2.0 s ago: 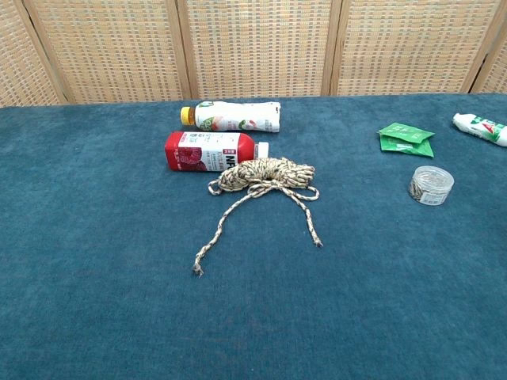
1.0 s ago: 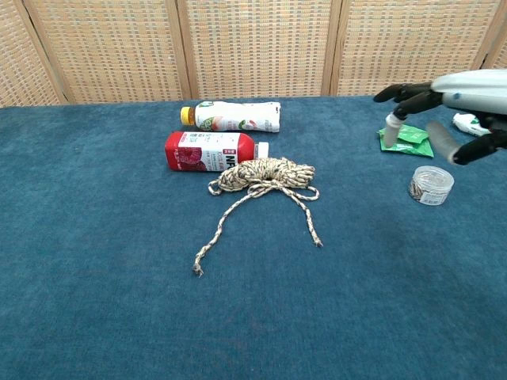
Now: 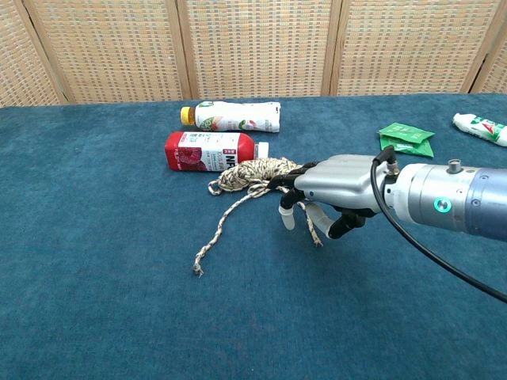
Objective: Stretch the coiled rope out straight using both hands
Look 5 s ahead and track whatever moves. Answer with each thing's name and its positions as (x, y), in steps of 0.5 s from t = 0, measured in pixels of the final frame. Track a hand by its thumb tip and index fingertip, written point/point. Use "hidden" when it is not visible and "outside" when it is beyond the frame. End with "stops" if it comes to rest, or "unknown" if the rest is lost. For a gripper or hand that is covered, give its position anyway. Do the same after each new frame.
right robot hand: (309, 207)/(290, 228) (310, 215)/(294, 237) (324, 216)/(311, 237) (356, 194)/(344, 214) (360, 200)/(349, 192) (345, 207)/(342, 198) (336, 210)/(334, 202) (339, 214)/(337, 207) (343, 213)/(341, 209) (345, 208)/(342, 205) (344, 206)/(341, 203)

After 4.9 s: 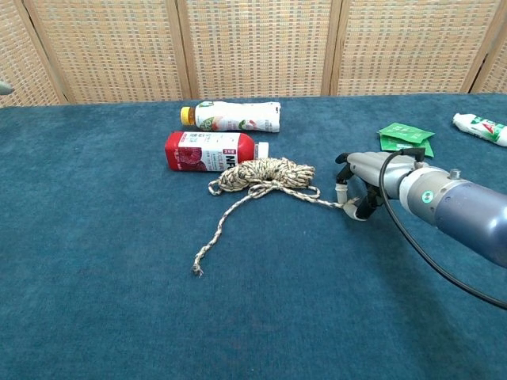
left robot hand: (0, 154)/(12, 90) (124, 203)/(161, 165) (159, 242)/(195, 220) (177, 252)/(204, 239) (187, 257)/(208, 250) (189, 265)/(209, 258) (192, 269)/(209, 264) (193, 269)/(208, 264) (196, 270)/(207, 266) (197, 265)/(203, 264) (193, 259)/(197, 258)

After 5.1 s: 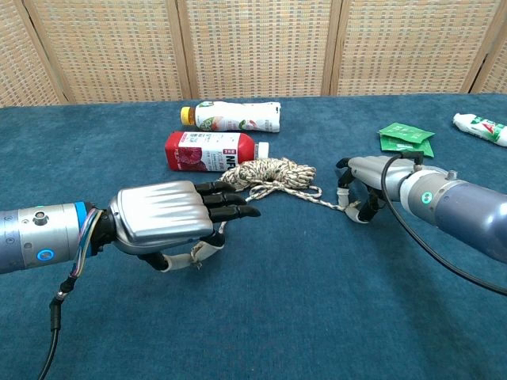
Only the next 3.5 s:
coiled beige speckled rope: (265, 181) (275, 191) (286, 183) (280, 181) (277, 183) (269, 178) (261, 173) (261, 173)
left robot hand: (192, 258)/(196, 256) (138, 208)/(143, 205) (69, 170)/(73, 167) (34, 161)/(38, 157) (28, 162)/(32, 159) (16, 164)/(36, 130) (15, 168)/(59, 86) outside
right robot hand: (347, 209)/(344, 206) (369, 196)/(366, 193) (410, 175)/(407, 172) (442, 163)/(438, 160) (459, 161)/(456, 157) (468, 159)/(456, 127) (464, 160)/(439, 82) outside

